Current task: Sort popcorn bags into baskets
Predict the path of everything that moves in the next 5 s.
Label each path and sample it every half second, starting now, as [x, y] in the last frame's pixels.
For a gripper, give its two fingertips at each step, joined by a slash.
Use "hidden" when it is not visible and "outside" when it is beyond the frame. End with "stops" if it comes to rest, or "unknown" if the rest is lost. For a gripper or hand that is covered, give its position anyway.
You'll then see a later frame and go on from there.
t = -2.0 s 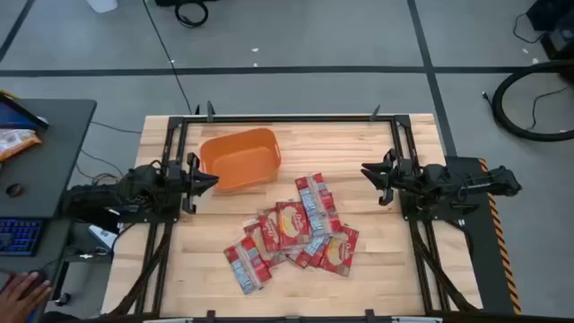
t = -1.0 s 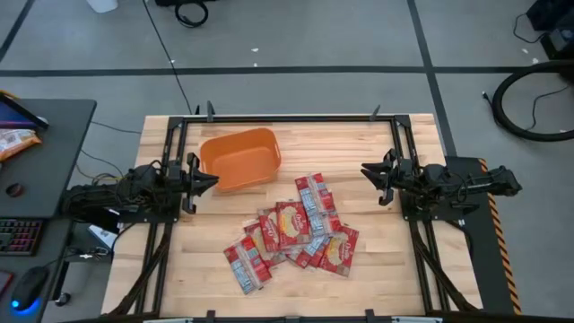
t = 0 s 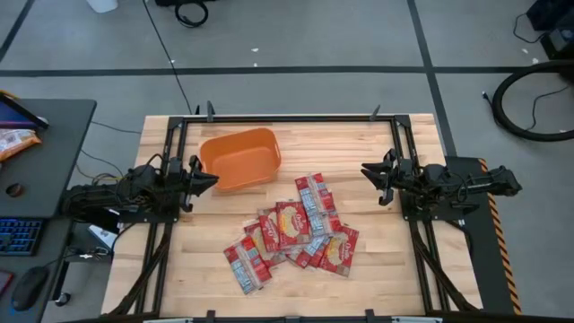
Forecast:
red popcorn bag: [273, 230] [273, 230] [273, 230] [273, 230] [273, 230] [273, 230] [273, 229] [270, 223] [257, 200] hidden hidden
robot's left gripper: [219, 177]/[218, 179] [231, 185]/[230, 187] [241, 200]/[241, 202] [256, 206]/[256, 209] [264, 217]/[263, 225] [266, 221]/[261, 232] [269, 222]/[263, 230] [259, 228]/[258, 229] [245, 208]/[245, 210] [229, 165]/[230, 166] [227, 160]/[228, 162]

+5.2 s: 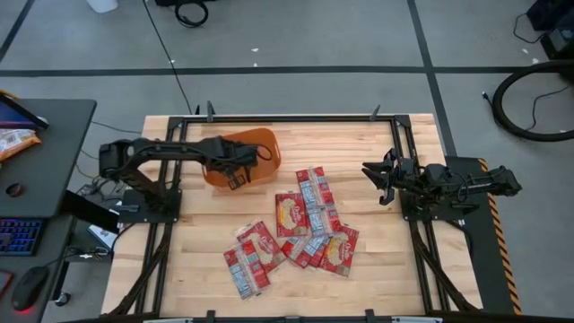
red popcorn bag: [291, 214] [291, 214] [291, 214] [291, 214] [292, 214] [286, 211] [261, 191] [239, 164] stops
robot's left gripper: [230, 162]/[231, 164] [256, 170]/[257, 178] [277, 201]/[274, 208] [281, 209]/[273, 217] [283, 211]/[277, 216] [278, 212]/[278, 212] [257, 189]/[257, 189] [224, 160]/[224, 160] [230, 156]/[231, 159] [274, 164]/[274, 171] [302, 189]/[300, 195]

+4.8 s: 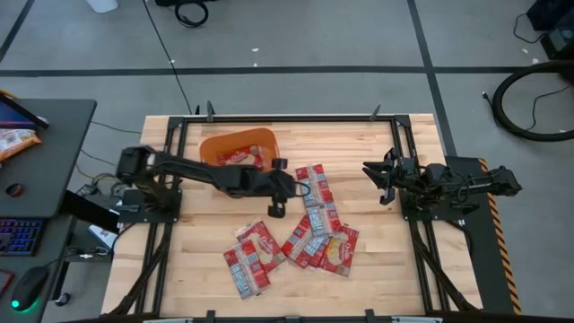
red popcorn bag: [247, 270] [247, 270] [247, 270] [247, 270] [247, 270] [246, 270] [245, 271] [253, 263] [272, 244] [276, 231] [274, 215]
robot's left gripper: [295, 184]/[295, 191] [304, 204]/[301, 210] [267, 227]/[264, 233] [258, 252]/[254, 259] [263, 254]/[258, 262] [260, 254]/[254, 262] [257, 256]/[251, 262] [253, 254]/[252, 254] [263, 218]/[263, 218] [262, 232]/[262, 232] [277, 234]/[276, 243]

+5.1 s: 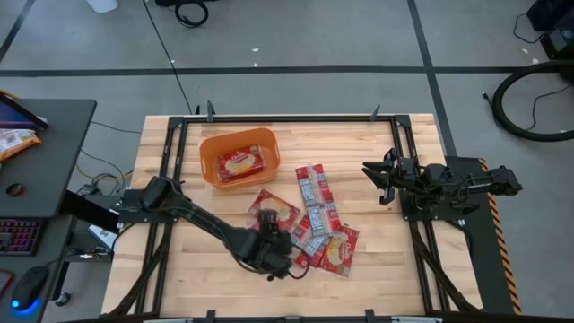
red popcorn bag: [274, 212] [274, 211] [275, 208] [277, 205] [277, 205] [277, 205] [276, 205] [278, 204] [278, 189] [269, 167] [239, 161]
red popcorn bag: [261, 242] [260, 241] [259, 237] [258, 233] stops
robot's left gripper: [278, 228]/[278, 240] [273, 222]/[271, 233] [270, 213]/[267, 223] [271, 211]/[267, 222] [275, 212]/[271, 222] [272, 213]/[268, 220] [271, 212]/[269, 216] [272, 208]/[271, 209] [277, 200]/[277, 201] [269, 170]/[269, 170] [233, 159]/[233, 160]

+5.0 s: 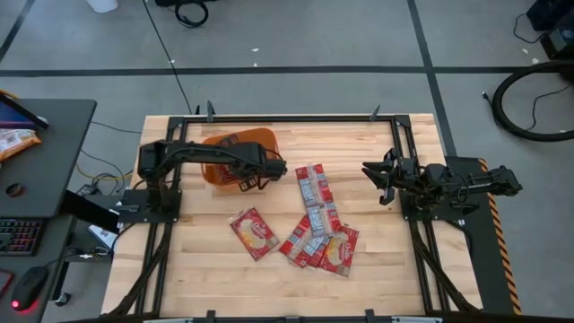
red popcorn bag: [254, 233] [254, 233] [254, 233] [254, 233] [254, 233] [254, 233] [257, 229] [256, 196] [244, 170] [239, 161] [238, 159]
robot's left gripper: [233, 159]/[233, 160] [250, 166]/[252, 175] [258, 214]/[256, 224] [255, 237]/[252, 247] [246, 238]/[241, 245] [242, 235]/[240, 238] [245, 228]/[245, 228] [241, 196]/[241, 196] [235, 171]/[235, 171] [227, 161]/[227, 161] [224, 157]/[226, 163]

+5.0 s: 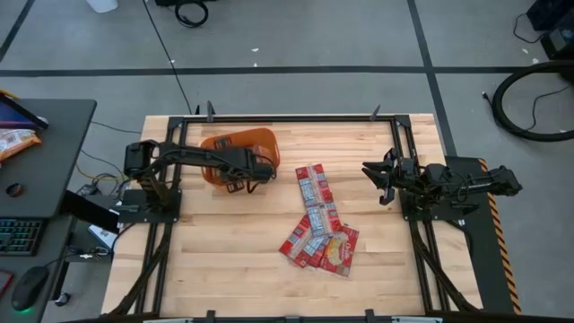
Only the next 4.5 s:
red popcorn bag: [314, 186] [314, 186] [314, 186] [314, 185] [313, 184] [313, 182] [311, 183] [307, 178] [299, 166] [280, 158]
robot's left gripper: [224, 157]/[226, 163] [246, 162]/[247, 170] [296, 187]/[296, 195] [313, 196]/[313, 205] [317, 195]/[318, 208] [317, 200]/[317, 212] [313, 202]/[314, 204] [318, 194]/[318, 194] [305, 161]/[305, 161] [278, 152]/[278, 153]

